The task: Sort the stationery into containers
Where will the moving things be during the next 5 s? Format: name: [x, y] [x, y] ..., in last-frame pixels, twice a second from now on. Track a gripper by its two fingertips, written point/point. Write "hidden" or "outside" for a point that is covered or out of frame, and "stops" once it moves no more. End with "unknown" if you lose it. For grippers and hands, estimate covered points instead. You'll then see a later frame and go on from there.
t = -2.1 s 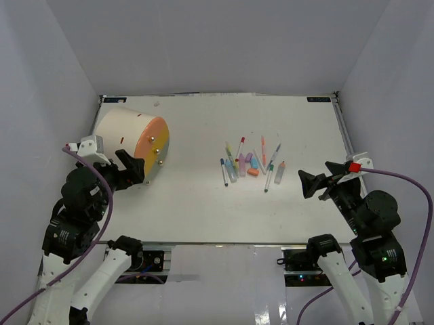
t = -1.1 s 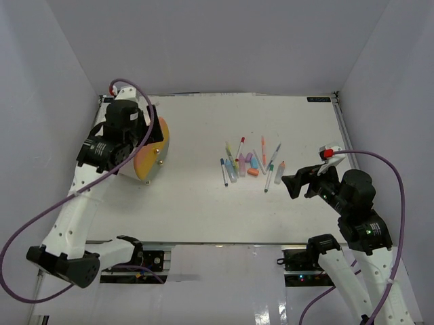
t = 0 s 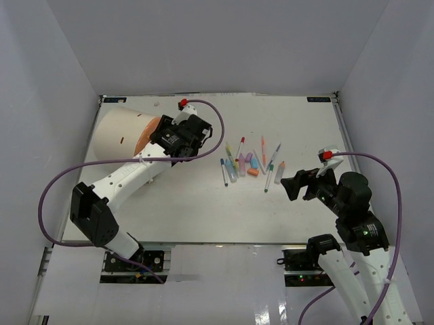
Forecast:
orange drawer: [147, 137] [147, 137] [147, 137] [147, 137] [147, 137] [148, 138] [153, 141] [158, 144] stops
robot's left gripper: [151, 136]/[163, 139] [153, 135]/[163, 139] [150, 134]/[159, 139] [150, 134]/[158, 138] [150, 136]/[157, 140] [151, 137]/[154, 139] [159, 141]/[163, 143] [167, 145]/[171, 147] [175, 148]/[178, 149] [179, 148]/[181, 149] [182, 133]/[197, 137]

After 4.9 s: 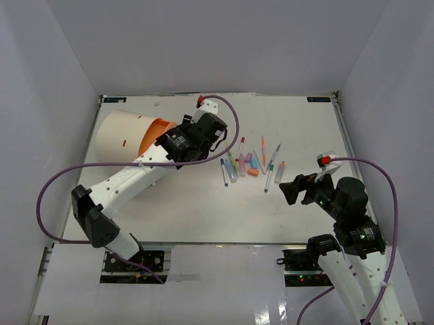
robot's left gripper: [183, 138]/[195, 141] [154, 118]/[175, 117] [158, 126]/[177, 125] [165, 134]/[184, 134] [169, 133]/[186, 133] [163, 127]/[185, 126] [139, 120]/[165, 119] [129, 147]/[155, 145] [129, 158]/[154, 155] [130, 159]/[155, 157] [134, 161]/[158, 159]
robot's right gripper: [280, 184]/[299, 177] [278, 185]/[297, 178] [277, 185]/[296, 178] [277, 185]/[295, 178] [276, 186]/[295, 179] [278, 183]/[297, 178] [275, 183]/[295, 186] [268, 189]/[286, 192] [265, 164]/[281, 167] [266, 155]/[279, 158] [267, 158]/[277, 160]

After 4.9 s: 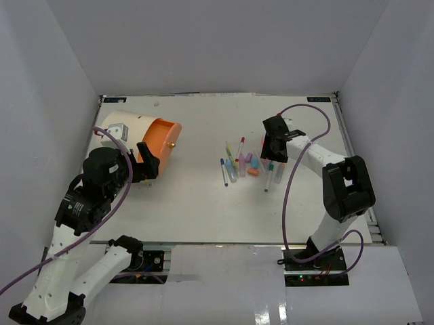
green-capped marker: [269, 178] [269, 178] [269, 178] [270, 179] [272, 181] [255, 160] [242, 144] [240, 142] [222, 129] [182, 114] [158, 118]
robot's left gripper: [134, 161]/[158, 159] [134, 161]/[158, 159] [135, 161]/[159, 160] [136, 162]/[160, 160] [142, 161]/[165, 159] [177, 144]/[193, 141] [226, 144]/[243, 142] [238, 136]/[244, 135] [233, 129]/[236, 129] [163, 91]/[166, 91] [157, 119]/[159, 119]
robot's right gripper: [267, 158]/[278, 160] [268, 158]/[277, 160] [269, 167]/[278, 170] [267, 181]/[275, 183] [272, 184]/[274, 185] [257, 161]/[259, 161] [240, 147]/[241, 147] [238, 148]/[239, 147] [233, 154]/[246, 147] [244, 170]/[261, 163] [250, 179]/[268, 172]

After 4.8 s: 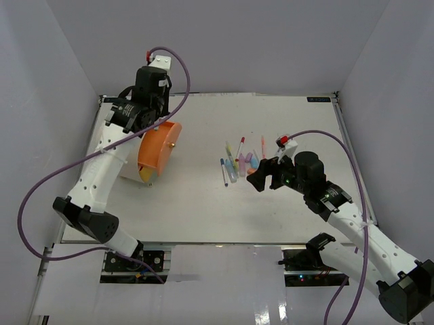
green-capped marker: [158, 112] [158, 125] [157, 138] stops
white pen: [259, 162] [259, 162] [259, 162] [259, 162] [259, 162] [259, 162] [261, 159] [260, 134] [252, 138] [249, 138] [242, 134]
robot's left gripper: [158, 103]/[161, 104] [156, 123]/[160, 124] [150, 118]/[169, 120] [134, 128]/[161, 129] [135, 144]/[160, 144] [135, 145]/[161, 145] [142, 143]/[166, 143] [178, 125]/[196, 121] [235, 129]/[254, 127] [250, 130]/[259, 129] [249, 130]/[251, 130]
robot's right gripper: [247, 177]/[264, 170] [251, 179]/[270, 173] [255, 182]/[274, 178] [261, 168]/[267, 166] [258, 163]/[263, 161] [257, 165]/[261, 164] [260, 163]/[261, 162] [261, 136]/[263, 136] [252, 146]/[253, 145] [249, 148]/[251, 147] [245, 148]/[252, 146]

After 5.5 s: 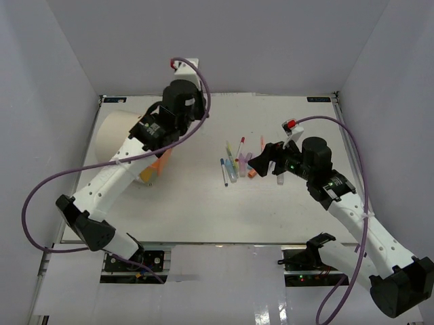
white pen: [201, 108] [159, 124] [162, 138] [162, 139] [162, 139] [162, 139] [162, 139] [162, 139] hidden [162, 139] [162, 139]
red-capped marker: [240, 149] [240, 149] [240, 149] [240, 149] [240, 149] [240, 149] [239, 145] [239, 131] [243, 147] [243, 150] [243, 151]
robot's left gripper: [202, 101]/[204, 101] [159, 104]/[161, 105] [154, 115]/[168, 117] [132, 118]/[160, 118] [127, 141]/[154, 141] [127, 145]/[153, 144] [139, 143]/[163, 142] [178, 128]/[195, 124] [229, 137]/[245, 135] [241, 136]/[248, 135] [242, 137]/[244, 137]
robot's right gripper: [249, 161]/[265, 155] [253, 170]/[271, 166] [251, 161]/[271, 159] [247, 144]/[264, 144] [236, 146]/[247, 147] [238, 147]/[244, 148] [238, 144]/[240, 144] [237, 128]/[239, 128] [241, 144]/[242, 143] [241, 148]/[243, 147] [240, 150]/[243, 148]

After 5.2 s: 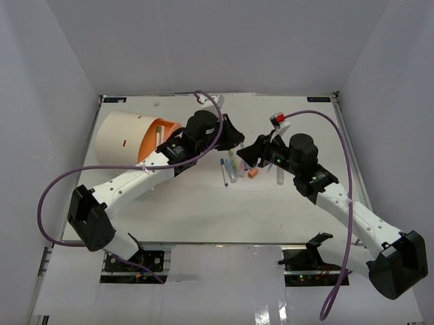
red-capped marker: [243, 151] [203, 124] [168, 123] [152, 134] [157, 141] hidden [157, 141] stops
robot's left gripper: [241, 137]/[243, 137] [213, 112]/[215, 112] [151, 94]/[154, 95] [150, 115]/[158, 116] [154, 109]/[176, 108] [212, 130]/[233, 129] [209, 163]/[224, 161] [213, 171]/[224, 170] [216, 174]/[226, 173] stops
robot's right gripper: [237, 151]/[245, 148] [241, 162]/[257, 155] [243, 172]/[259, 166] [243, 178]/[260, 172] [248, 177]/[265, 171] [260, 180]/[280, 174] [264, 189]/[284, 185] stops

